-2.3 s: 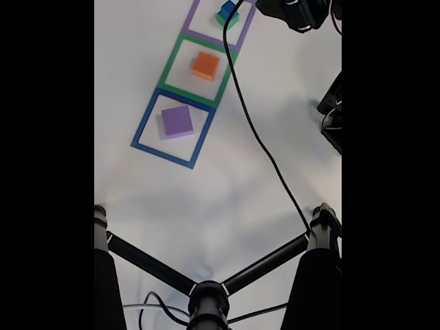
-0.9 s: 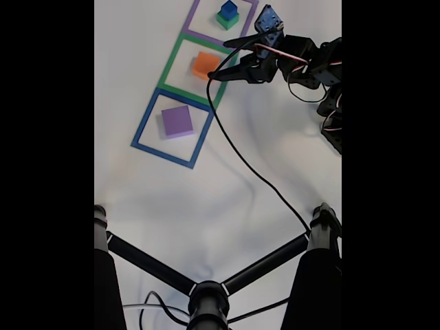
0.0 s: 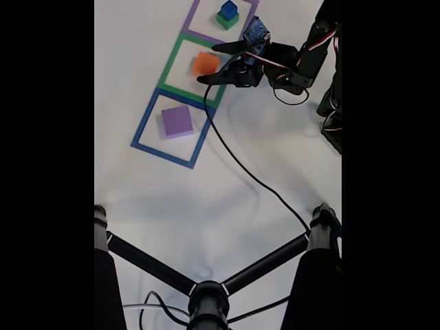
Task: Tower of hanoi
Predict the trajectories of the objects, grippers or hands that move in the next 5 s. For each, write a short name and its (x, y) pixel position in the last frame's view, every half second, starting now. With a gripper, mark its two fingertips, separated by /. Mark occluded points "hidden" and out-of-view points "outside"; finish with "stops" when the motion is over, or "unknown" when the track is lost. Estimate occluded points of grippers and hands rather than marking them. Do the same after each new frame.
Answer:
orange cube: (206, 66) (206, 63) (206, 58) (202, 48) (204, 43) (225, 61) (199, 89) (182, 110) (176, 117) stops
black gripper: (197, 79)/(212, 48) (198, 74)/(211, 49) (197, 69)/(209, 47) (194, 61)/(204, 36) (196, 58)/(204, 30) (218, 77)/(222, 46) (193, 102)/(196, 75) (176, 122)/(178, 97) (171, 129)/(173, 103) (171, 135)/(172, 104) (170, 98)/(174, 73)

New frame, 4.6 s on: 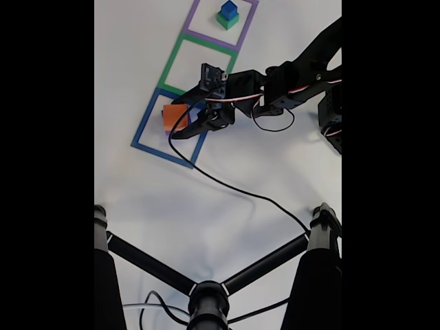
black gripper: (171, 137)/(172, 104) (170, 88)/(174, 65) (238, 37)/(244, 23) (251, 17)/(263, 4) (229, 19)/(247, 1) (221, 19)/(242, 0) (217, 19)/(241, 0) (216, 17)/(238, 0) (218, 13)/(235, 0) (219, 10)/(232, 1) (219, 4)/(230, 0)

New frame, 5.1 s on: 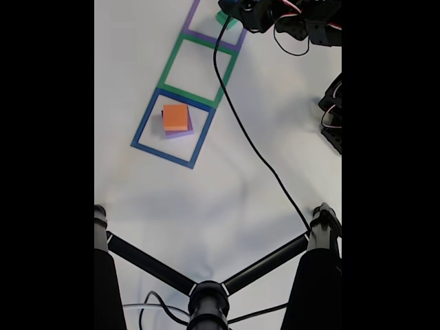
small blue cube: (228, 1) (240, 13) (241, 31) (219, 53) (206, 57) stops
black gripper: (219, 3)/(230, 0) (230, 18)/(240, 7) (231, 38)/(240, 23) (211, 60)/(220, 45) (197, 61)/(205, 47) (197, 63)/(206, 49) (195, 65)/(207, 43) (226, 31)/(233, 19) (273, 1)/(279, 0) (245, 13)/(261, 0) (232, 20)/(253, 3)

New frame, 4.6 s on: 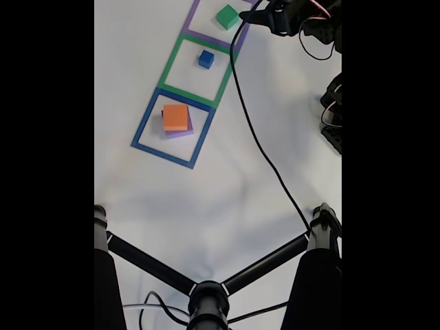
green cube: (228, 17) (228, 17) (228, 17) (228, 17) (230, 14) (229, 10) hidden (232, 23) (220, 43) (192, 79) (177, 98)
black gripper: (239, 15)/(258, 0) (230, 21)/(252, 3) (221, 24)/(244, 6) (217, 24)/(238, 7) (220, 21)/(237, 8) (219, 16)/(236, 3) (205, 2)/(220, 0) (218, 27)/(229, 8) (212, 57)/(221, 29) (186, 91)/(191, 67) (172, 110)/(177, 86)

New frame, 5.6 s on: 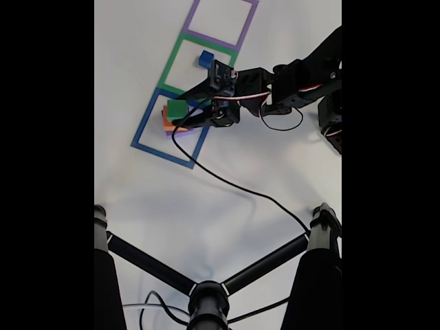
black gripper: (173, 122)/(176, 99) (172, 127)/(175, 100) (163, 125)/(164, 94) (208, 68)/(209, 52) (233, 55)/(240, 39) (225, 75)/(236, 49) (211, 82)/(223, 54) (203, 78)/(217, 48) (197, 76)/(212, 47) (196, 70)/(208, 49) (194, 59)/(203, 43)

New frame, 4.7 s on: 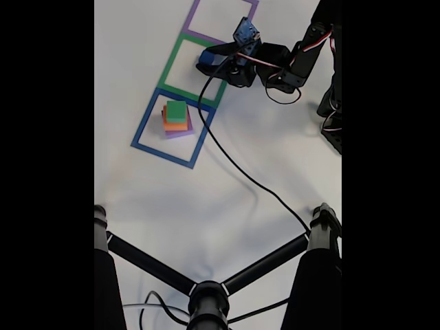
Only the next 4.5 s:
small blue cube: (206, 59) (201, 48) (205, 39) (229, 47) (202, 70) (171, 91) (173, 101) (174, 106) stops
black gripper: (197, 66)/(207, 49) (192, 55)/(201, 38) (196, 47)/(204, 30) (220, 58)/(227, 37) (193, 81)/(198, 60) (163, 102)/(166, 82) (165, 111)/(167, 92) (167, 115)/(168, 97) (167, 125)/(168, 96) (163, 104)/(164, 81)

